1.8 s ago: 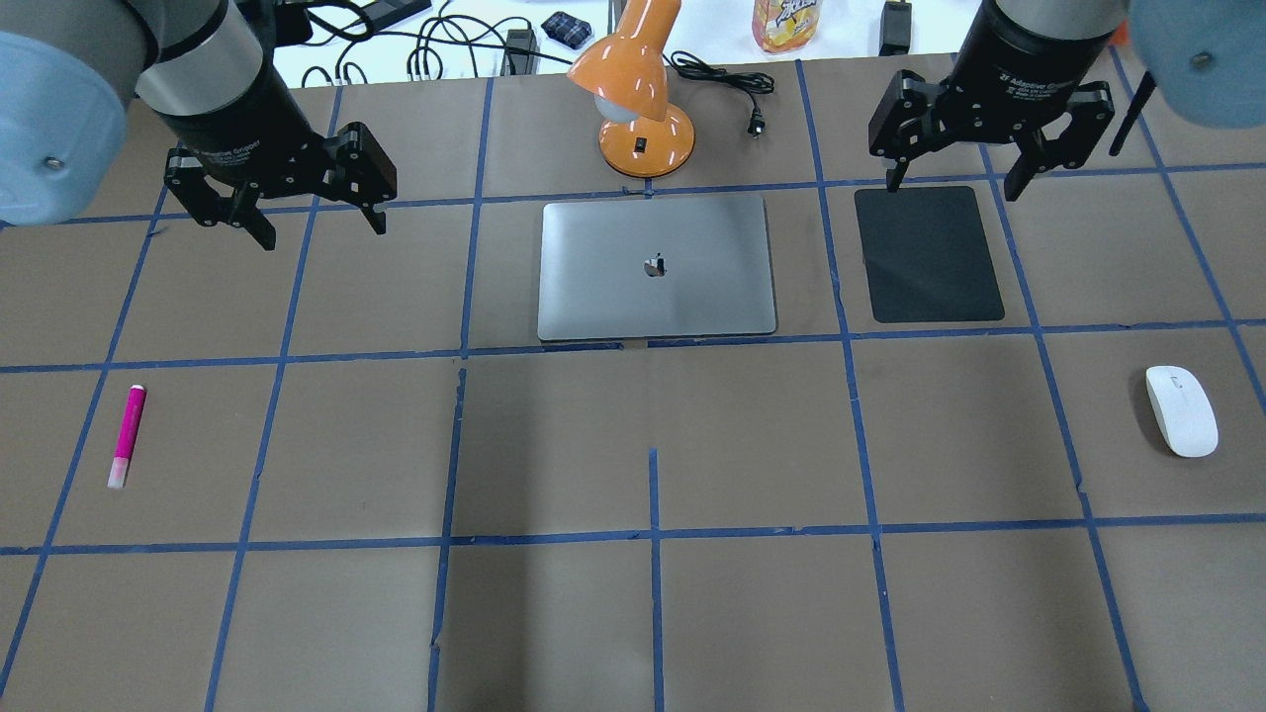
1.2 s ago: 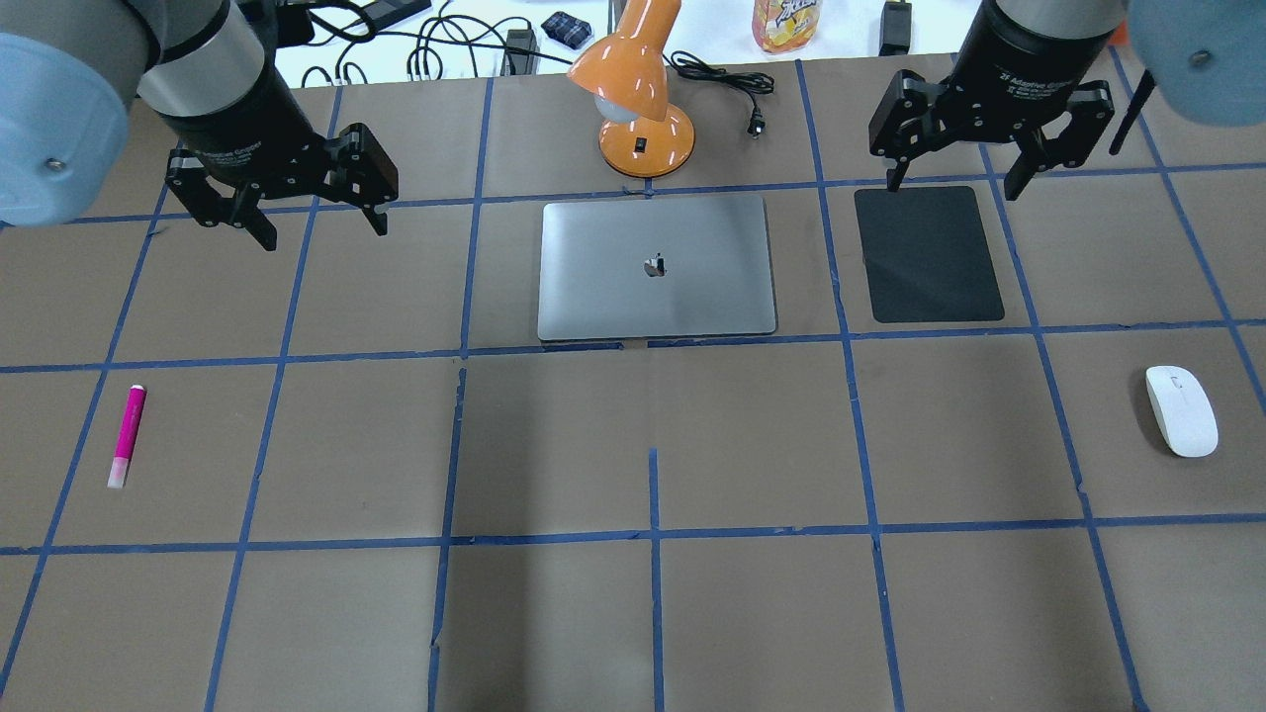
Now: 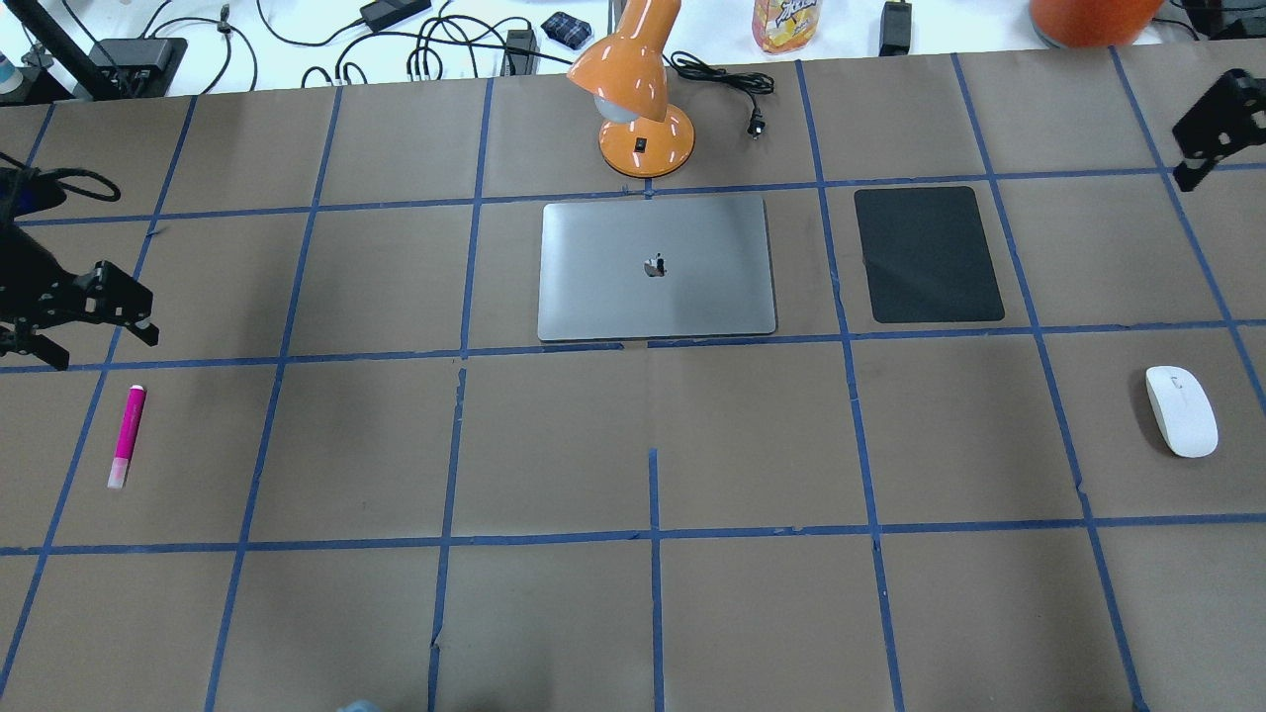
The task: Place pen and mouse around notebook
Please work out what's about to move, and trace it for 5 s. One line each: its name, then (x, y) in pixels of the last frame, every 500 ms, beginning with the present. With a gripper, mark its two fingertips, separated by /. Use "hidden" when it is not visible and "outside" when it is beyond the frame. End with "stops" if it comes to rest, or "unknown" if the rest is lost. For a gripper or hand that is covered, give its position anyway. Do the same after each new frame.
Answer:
pink pen: (127, 437) (127, 437) (127, 437) (127, 437) (127, 437) (124, 434) (118, 424) (191, 404) (381, 391) (498, 396) (606, 394)
white computer mouse: (1181, 409) (1181, 409) (1181, 409) (1181, 409) (1181, 409) (1181, 409) (1181, 409) (1169, 382) (1110, 325) (1055, 292) (970, 231)
robot's left gripper: (68, 371)/(149, 350) (59, 416)/(130, 400) (78, 435)/(143, 419) (101, 440)/(143, 430) (120, 441)/(140, 436) (120, 436)/(134, 434) (113, 420)/(127, 418) (181, 393)/(196, 387) (365, 392)/(379, 382) (536, 396)/(543, 383) (627, 412)/(629, 398)
robot's right gripper: (1212, 185)/outside outside (1236, 285)/outside (1176, 344)/(1253, 348) (1155, 399)/(1227, 404) (1151, 416)/(1219, 420) (1157, 417)/(1213, 420) (1160, 405)/(1211, 407) (1087, 340)/(1137, 333) (999, 282)/(1046, 275) (932, 237)/(976, 235)

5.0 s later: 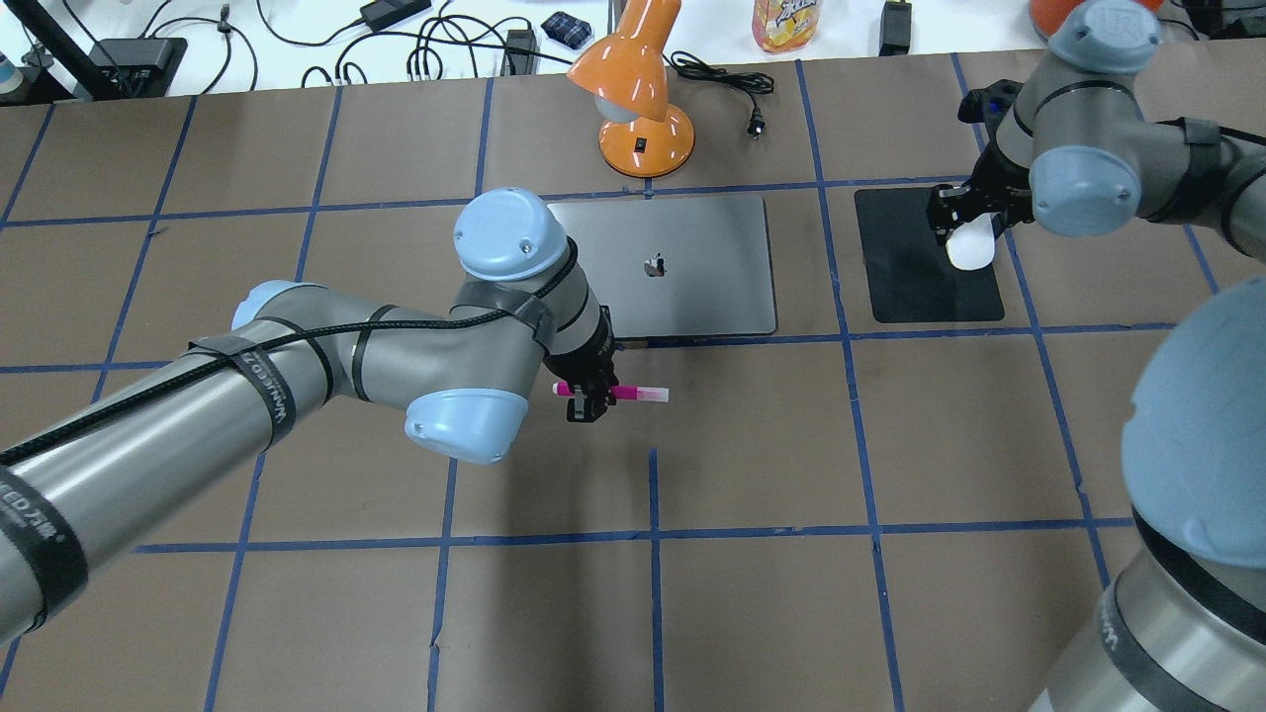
pink pen: (611, 394) (632, 412) (653, 430) stops
white computer mouse: (965, 227) (947, 236) (929, 244) stops
robot's left gripper: (630, 414)/(632, 400) (654, 437)/(656, 424) (654, 445)/(656, 432) (646, 448)/(656, 399) (566, 388)/(593, 319) (393, 365)/(460, 309) (308, 369)/(401, 343) (290, 326)/(387, 315) (285, 322)/(383, 313) (278, 302)/(376, 294) (265, 266)/(365, 257)
robot's right gripper: (930, 237)/(975, 235) (904, 249)/(947, 249) (902, 253)/(946, 252) (903, 253)/(954, 252) (907, 237)/(978, 236) (886, 221)/(972, 219) (892, 230)/(998, 227) (888, 186)/(998, 185) (883, 174)/(993, 172) stops

